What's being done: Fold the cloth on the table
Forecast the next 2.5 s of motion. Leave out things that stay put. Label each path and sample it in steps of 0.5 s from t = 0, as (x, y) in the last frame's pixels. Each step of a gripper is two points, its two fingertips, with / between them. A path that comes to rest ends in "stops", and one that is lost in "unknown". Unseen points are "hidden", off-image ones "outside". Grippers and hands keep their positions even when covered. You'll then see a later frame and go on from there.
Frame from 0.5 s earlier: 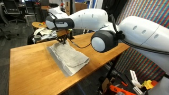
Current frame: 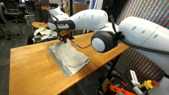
gripper: (66, 42)/(65, 43) (70, 40)/(69, 41) (72, 38)/(68, 40) (76, 33)/(68, 34) (79, 31)/(71, 31) (79, 31)/(72, 31)

